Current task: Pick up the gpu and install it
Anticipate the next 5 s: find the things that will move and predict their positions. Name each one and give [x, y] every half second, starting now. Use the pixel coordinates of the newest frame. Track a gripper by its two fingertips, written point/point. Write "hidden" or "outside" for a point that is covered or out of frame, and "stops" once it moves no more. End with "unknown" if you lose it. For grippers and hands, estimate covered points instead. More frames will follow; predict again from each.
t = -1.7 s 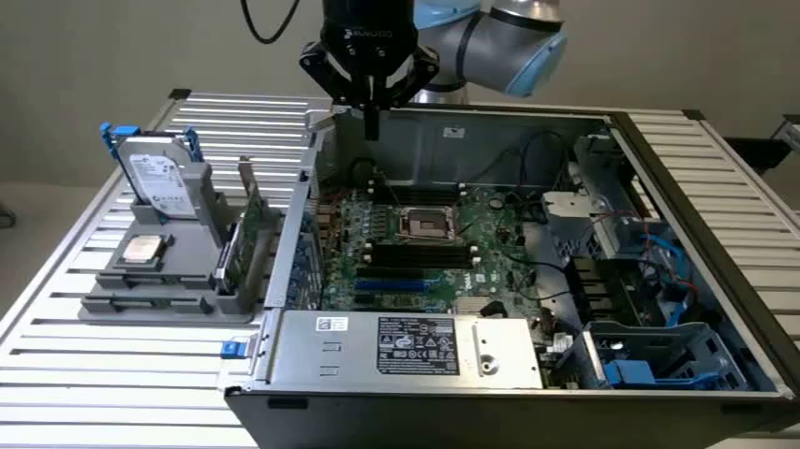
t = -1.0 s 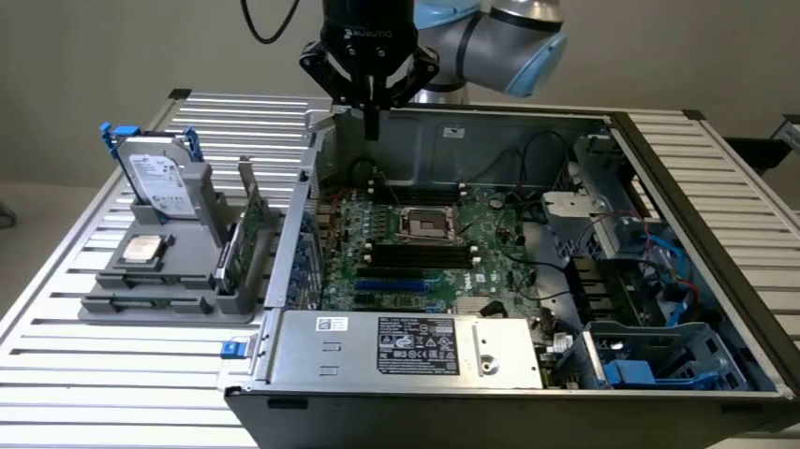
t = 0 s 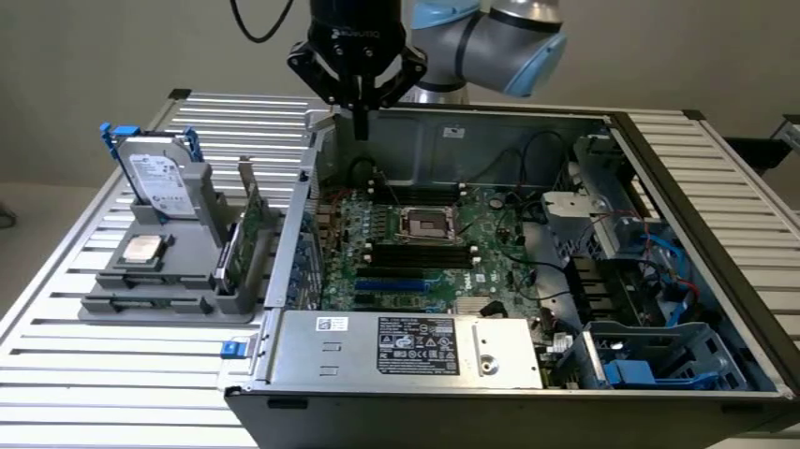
gripper: [360, 134]/[359, 134] [337, 135]/[337, 135] [317, 137]/[316, 137] [296, 141]/[296, 141] [276, 146]/[275, 146] [257, 152]/[256, 151] [238, 158]/[238, 158] [225, 165]/[225, 165] stops

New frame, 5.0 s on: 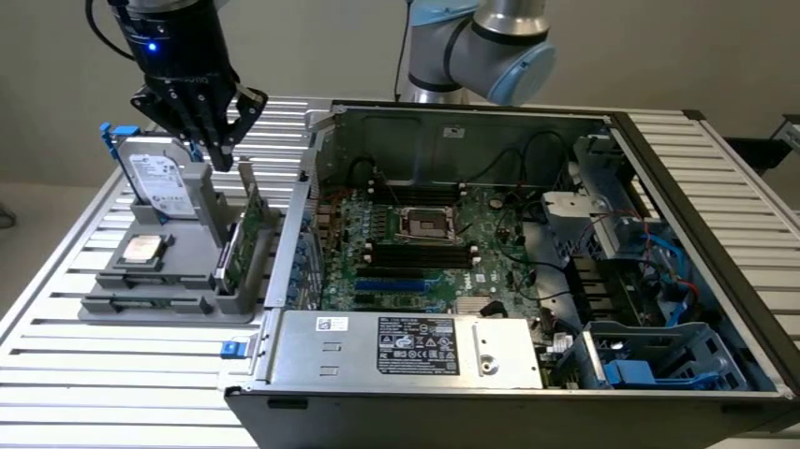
gripper: [225, 165]/[224, 165] [232, 166]/[218, 165] [234, 172]/[211, 170] [232, 184]/[208, 182] [231, 195]/[207, 193] [230, 203]/[207, 201] [230, 208]/[207, 207] [232, 213]/[209, 212] [234, 218]/[211, 217] [236, 223]/[214, 222] [241, 227]/[215, 226]

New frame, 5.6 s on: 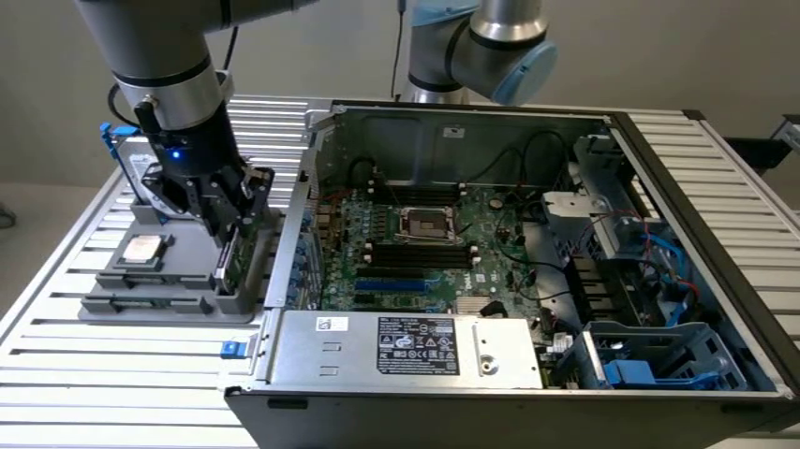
gripper: [246, 230]/[217, 229] [248, 232]/[221, 231] [249, 236]/[222, 235] [250, 238]/[222, 236] [251, 238]/[224, 237] [251, 239]/[224, 238] [245, 239]/[231, 239] stops

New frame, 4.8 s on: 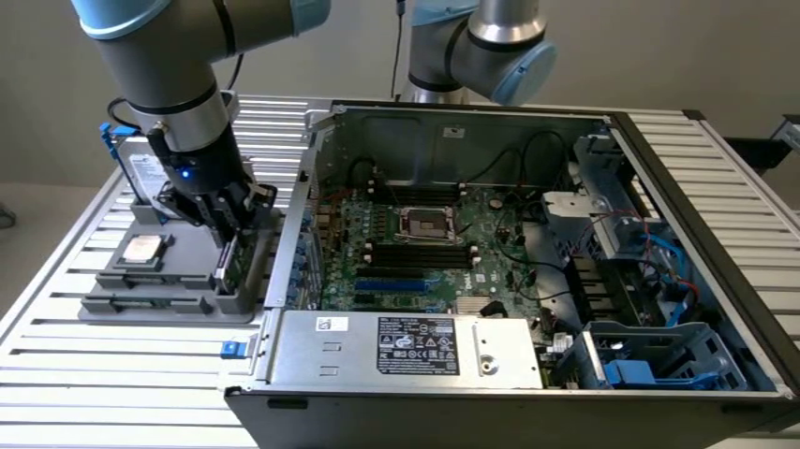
graphics card: [241, 237] [240, 234] [238, 230] [234, 219] [231, 206] [230, 192] [241, 180] [251, 167] [262, 155] [277, 144] [297, 135]
gripper: [245, 241]/[233, 240] [246, 240]/[233, 239] [242, 230]/[229, 230] [237, 218]/[224, 218] [233, 205]/[219, 205] [231, 192]/[217, 191] [235, 177]/[220, 176] [250, 162]/[235, 161] [267, 146]/[251, 145] [284, 128]/[268, 127] [305, 116]/[288, 114]

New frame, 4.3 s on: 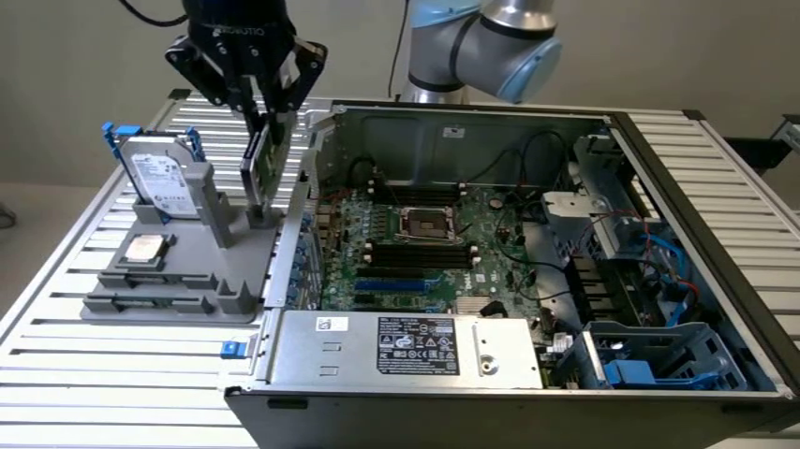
graphics card: [269, 147] [289, 139] [309, 130] [330, 127] [355, 130] [380, 131] [400, 132] [411, 135] stops
gripper: [277, 136]/[261, 135] [296, 119]/[279, 118] [319, 115]/[302, 114] [342, 116]/[325, 115] [366, 116]/[349, 115] [388, 117]/[372, 116] [411, 121]/[395, 120] [418, 124]/[402, 123] stops

